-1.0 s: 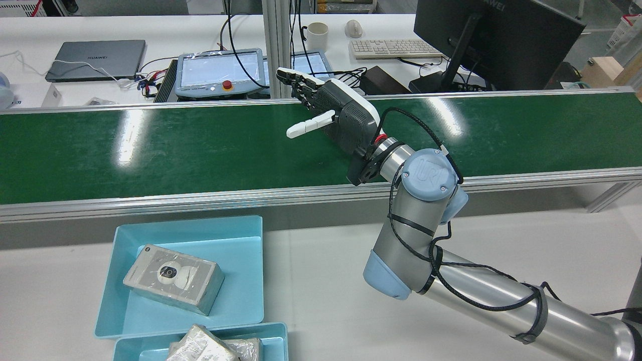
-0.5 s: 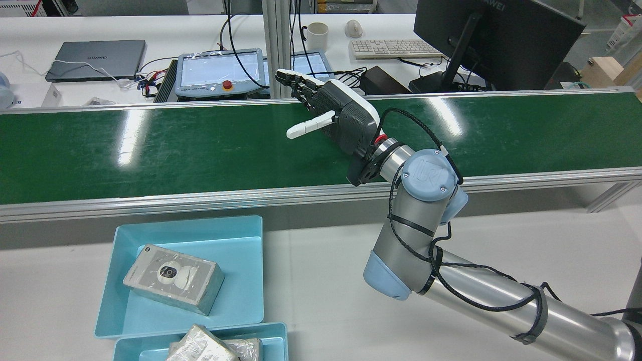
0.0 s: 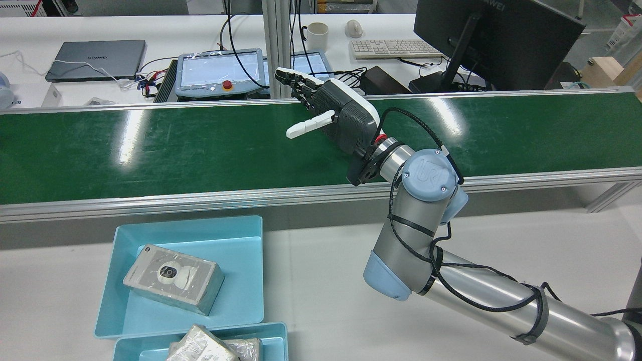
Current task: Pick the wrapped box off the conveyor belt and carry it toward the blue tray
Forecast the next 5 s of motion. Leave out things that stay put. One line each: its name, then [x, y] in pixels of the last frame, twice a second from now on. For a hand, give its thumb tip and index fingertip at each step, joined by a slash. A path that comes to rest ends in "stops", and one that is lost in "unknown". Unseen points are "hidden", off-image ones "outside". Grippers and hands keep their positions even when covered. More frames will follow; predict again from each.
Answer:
wrapped white box: hidden [6, 146] [15, 140] [25, 133] [45, 131] [72, 129] [104, 128] [136, 127] [161, 126] [179, 125] [196, 124]
wrapped box with camera picture: [174, 279] [173, 279] [160, 295] [147, 311] hidden hidden hidden hidden hidden hidden hidden
wrapped box with printed text: [202, 349] [202, 349] [198, 352] [195, 355] [203, 358] [147, 358] hidden hidden hidden hidden hidden
metal reacher claw tool: hidden [102, 283] [86, 299] [70, 315] hidden hidden hidden hidden hidden hidden hidden
five-fingered robot hand: [288, 133]/[278, 71] [291, 133]/[280, 70] [295, 133]/[284, 70] [299, 132]/[288, 69] [293, 129]/[285, 68] [272, 136]/[272, 76] [280, 140]/[283, 76] [291, 144]/[295, 75] [298, 145]/[302, 79] [302, 142]/[305, 78] [302, 141]/[304, 78]

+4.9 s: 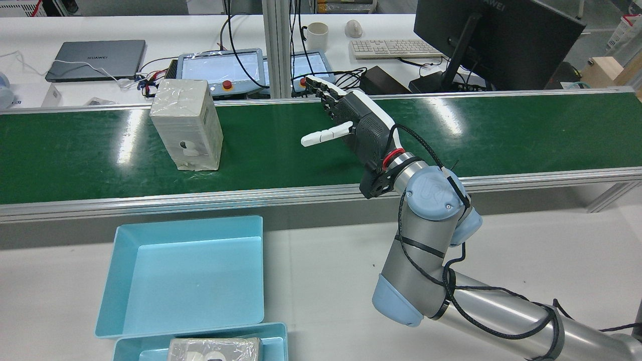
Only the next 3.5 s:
wrapped white box: [188, 124] [228, 122] [260, 121] [275, 121] [290, 120] [287, 126] [238, 147] [189, 168]
wrapped box with camera picture: hidden hidden [69, 324] [103, 334] [137, 343] [162, 350] stops
five-fingered robot hand: [302, 141]/[305, 78] [300, 139]/[301, 77] [301, 141]/[302, 80] [299, 132]/[301, 82] [298, 122]/[300, 83] [282, 121]/[284, 88] [232, 139]/[235, 102] [182, 157]/[185, 115]

